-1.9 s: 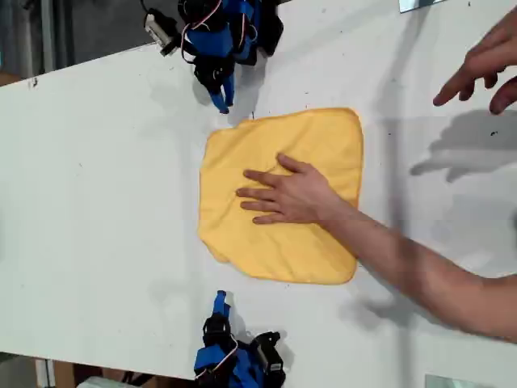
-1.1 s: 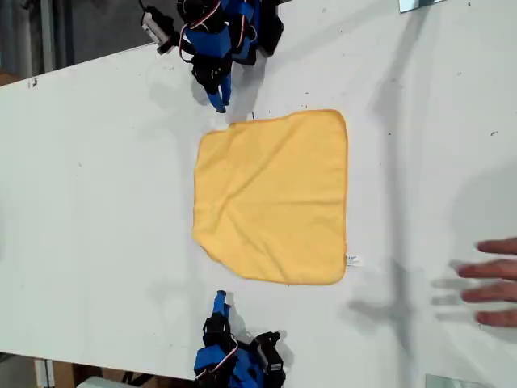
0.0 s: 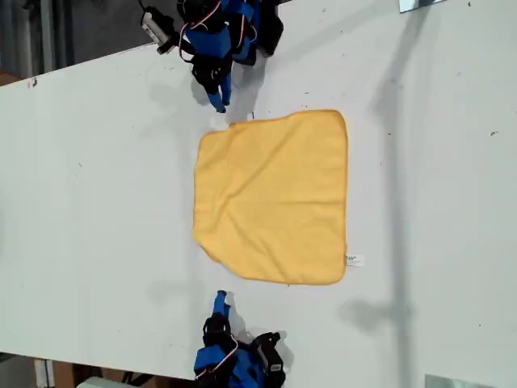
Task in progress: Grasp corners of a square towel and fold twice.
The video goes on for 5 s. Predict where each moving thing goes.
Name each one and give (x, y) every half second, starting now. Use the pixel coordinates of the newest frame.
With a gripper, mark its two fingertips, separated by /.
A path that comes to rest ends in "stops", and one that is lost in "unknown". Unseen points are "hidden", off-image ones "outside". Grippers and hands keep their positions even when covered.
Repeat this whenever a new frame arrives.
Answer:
yellow towel: (274, 198) (274, 198) (274, 198) (274, 198) (274, 198) (274, 198) (273, 197) (273, 197) (272, 196) (268, 197) (255, 198)
robot's left gripper: (226, 302)/(225, 293) (242, 297)/(238, 289) (247, 294)/(243, 285) (266, 304)/(267, 289) (297, 297)/(300, 281) (305, 302)/(308, 286) (308, 300)/(311, 283) (332, 267)/(339, 251) (331, 270)/(334, 262) (332, 268)/(332, 268) (302, 263)/(302, 263)
robot's right gripper: (227, 101)/(230, 96) (234, 102)/(239, 93) (234, 115)/(238, 99) (273, 108)/(263, 87) (312, 108)/(300, 88) (324, 116)/(313, 99) (328, 121)/(328, 120) (329, 120)/(329, 120) (330, 119)/(329, 119) (326, 119)/(326, 119) (290, 131)/(289, 131)

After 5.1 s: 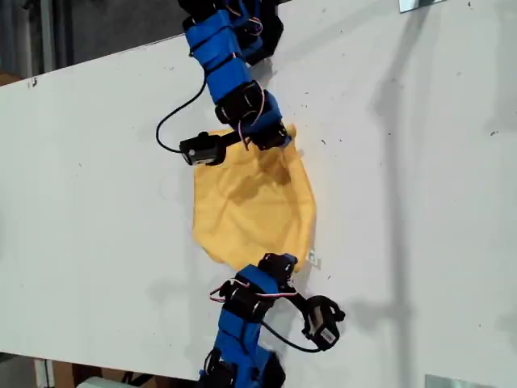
yellow towel: (252, 199) (225, 201) (195, 203) (196, 203) (203, 203) (213, 203) (214, 202) (214, 202) (214, 202) (214, 202) (215, 190)
robot's left gripper: (293, 261)/(293, 261) (199, 256)/(199, 256) (153, 271)/(153, 271) (149, 269)/(149, 269) (183, 273)/(183, 273) (201, 270)/(201, 270) (195, 276)/(197, 258) (192, 301)/(190, 284) (216, 320)/(209, 308) (219, 321)/(210, 312) (218, 321)/(210, 313)
robot's right gripper: (282, 135)/(281, 135) (205, 146)/(205, 145) (159, 135)/(159, 135) (156, 140)/(156, 140) (183, 140)/(183, 139) (203, 140)/(203, 140) (199, 135)/(200, 117) (203, 123)/(205, 101) (214, 122)/(214, 100) (220, 125)/(220, 105) (221, 116)/(221, 115)

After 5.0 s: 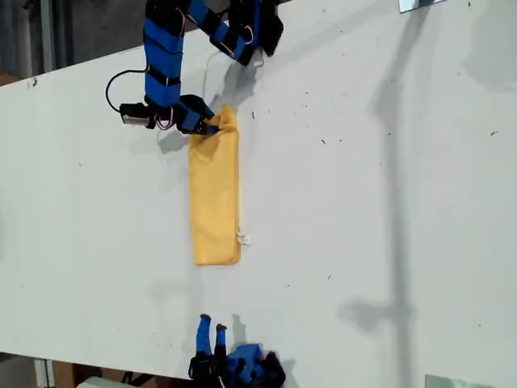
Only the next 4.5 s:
yellow towel: (215, 190) (216, 182) (216, 193) (215, 209) (214, 216) (214, 222) stops
robot's left gripper: (218, 321)/(210, 313) (220, 320)/(212, 311) (221, 320)/(213, 309) (220, 320)/(212, 310) (220, 320)/(212, 309) (221, 320)/(213, 309) (232, 307)/(226, 294) (248, 303)/(241, 291) (246, 299)/(240, 287) (254, 298)/(254, 298)
robot's right gripper: (221, 116)/(221, 115) (219, 116)/(219, 115) (196, 145)/(196, 144) (198, 200)/(198, 199) (201, 235)/(201, 235) (201, 237)/(197, 222) (206, 171)/(203, 153) (229, 107)/(232, 94) (234, 105)/(240, 92) (232, 102)/(240, 90)

